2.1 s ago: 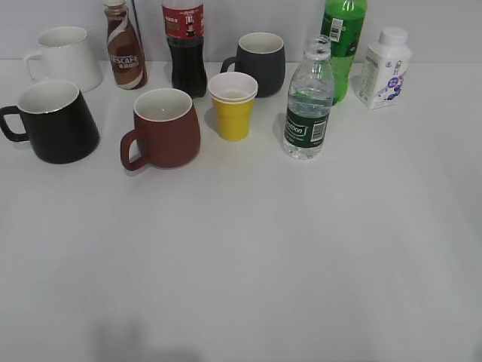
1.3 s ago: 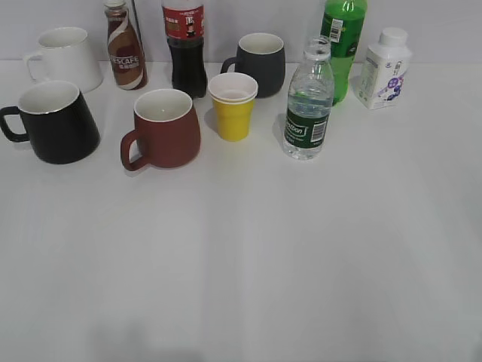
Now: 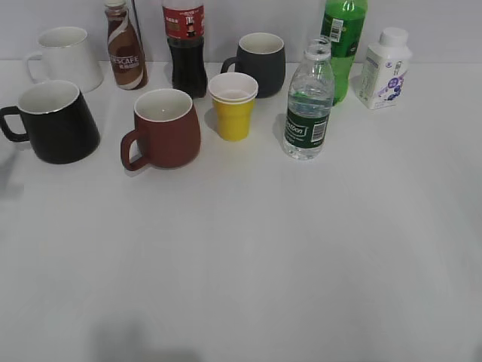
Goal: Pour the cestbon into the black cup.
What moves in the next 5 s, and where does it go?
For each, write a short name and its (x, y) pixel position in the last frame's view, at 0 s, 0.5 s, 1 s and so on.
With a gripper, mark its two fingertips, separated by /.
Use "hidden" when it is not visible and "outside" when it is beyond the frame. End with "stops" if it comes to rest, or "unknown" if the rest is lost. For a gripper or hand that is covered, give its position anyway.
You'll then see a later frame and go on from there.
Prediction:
black mug with white interior: (56, 122) (56, 122) (56, 122) (56, 122) (55, 122) (55, 121) (53, 120) (40, 101) (22, 62) (18, 53) (20, 54)
robot's left gripper: outside outside outside outside/(5, 135) outside/(13, 121) outside/(18, 122) (29, 110)/(33, 111) (1, 80)/(4, 80) outside outside outside
robot's right gripper: outside outside outside outside outside outside outside outside (402, 101)/(444, 88) (415, 112)/(460, 103) (351, 138)/(393, 129)

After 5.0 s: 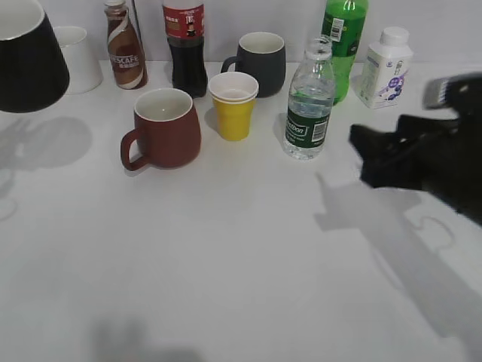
black mug with white interior: (20, 54) (21, 55) (26, 60) (111, 114) (197, 168) (199, 171) (207, 177) (214, 178) (203, 139) (130, 84) (47, 83)
clear water bottle with green label: (309, 103) (310, 103) (310, 99) (313, 76) (316, 53) (308, 47) (299, 41) (297, 44) (305, 35) (329, 30) (354, 65)
robot's left gripper: outside outside outside (69, 63)/(72, 65) (178, 119)/(180, 121) (177, 121)/(180, 123) (193, 140)/(195, 142) (194, 138)/(196, 140) (198, 107)/(200, 108) (57, 3)/(60, 4) (18, 73)/(20, 74)
robot's right gripper: (359, 133)/(400, 125) (306, 127)/(347, 118) (283, 106)/(313, 100) (270, 72)/(297, 49) (280, 69)/(293, 27) (281, 64)/(284, 19) (276, 51)/(274, 6) (277, 50)/(273, 5) (251, 68)/(268, 27) (298, 27)/(332, 17) (328, 68)/(361, 63)

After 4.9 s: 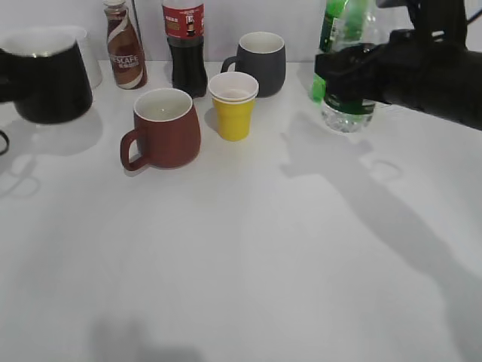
black mug with white interior: (44, 76) (57, 107) (67, 133) (67, 137) stops
clear water bottle with green label: (352, 64) (357, 68) (361, 71) (359, 73) (351, 93) (341, 110) stops
robot's left gripper: (8, 56)/(11, 56) (33, 95)/(36, 95) (30, 115)/(38, 116) (8, 139)/(29, 138) outside/(20, 132) (4, 155)/(25, 156) outside/(13, 116) outside outside stops
robot's right gripper: (324, 63)/(357, 57) (328, 69)/(362, 64) (328, 69)/(362, 64) (328, 68)/(362, 63) (330, 83)/(361, 79) (313, 118)/(341, 111) (309, 81)/(350, 70) outside outside outside outside

